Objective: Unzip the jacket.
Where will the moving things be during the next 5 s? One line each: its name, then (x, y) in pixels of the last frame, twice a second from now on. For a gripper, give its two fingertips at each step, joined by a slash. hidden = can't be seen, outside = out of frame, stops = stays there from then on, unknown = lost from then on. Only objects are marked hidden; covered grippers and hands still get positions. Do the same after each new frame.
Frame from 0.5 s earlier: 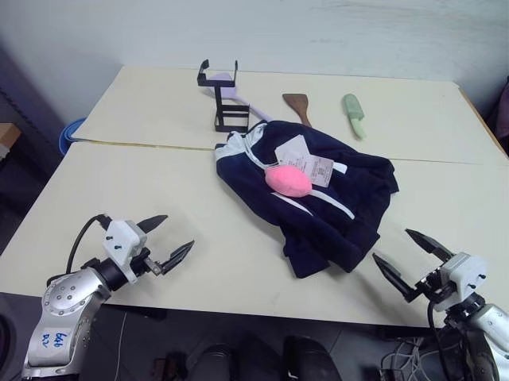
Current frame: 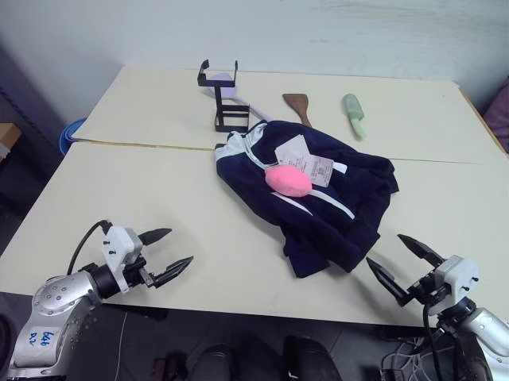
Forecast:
pink plush toy: (288, 180) (290, 180) (292, 181) (263, 178) (108, 175) (124, 198) (120, 193) (123, 193) stops
navy jacket with white zipper: (310, 190) (312, 190) (313, 190) (314, 190) (314, 190) (314, 190) (317, 190) (315, 217) (314, 244) (313, 251) (311, 252)
white paper tags: (304, 162) (305, 162) (307, 163) (307, 163) (302, 162) (304, 163) (305, 162) (302, 192) (299, 223) (296, 229) (293, 229)
left gripper: (172, 229)/(193, 256) (216, 205)/(233, 229) (261, 181)/(272, 202) (258, 171)/(264, 181) (102, 173)/(107, 177) (93, 156)/(125, 167) (231, 156)/(241, 192) (234, 223)/(240, 246) (236, 291)/(239, 300) (240, 288)/(242, 301) (243, 259)/(245, 283)
right gripper: (397, 234)/(366, 257) (404, 228)/(367, 250) (410, 221)/(369, 243) (398, 218)/(357, 243) (324, 220)/(301, 265) (340, 233)/(320, 268) (342, 225)/(321, 256) (375, 256)/(362, 276) (407, 287)/(404, 296) (381, 284)/(379, 289) (329, 261)/(327, 265)

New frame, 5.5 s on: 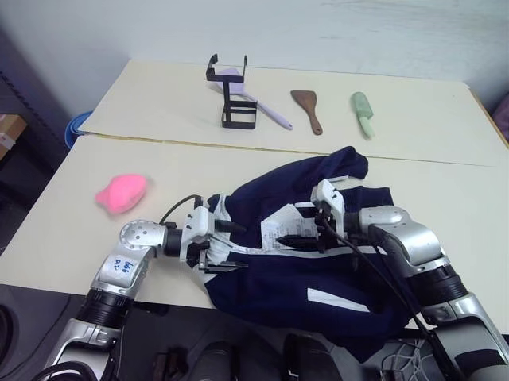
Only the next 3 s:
pink plush toy: (122, 194) (122, 194) (126, 194) (126, 194) (130, 198) (124, 204) (119, 209)
white paper tags: (289, 229) (285, 231) (306, 217) (407, 216) (503, 232) (468, 185) (488, 187)
right gripper: (277, 238)/(275, 240) (277, 227)/(276, 229) (304, 216)/(304, 219) (414, 215)/(413, 218) outside (475, 181)/(474, 185) (499, 185)/(499, 189)

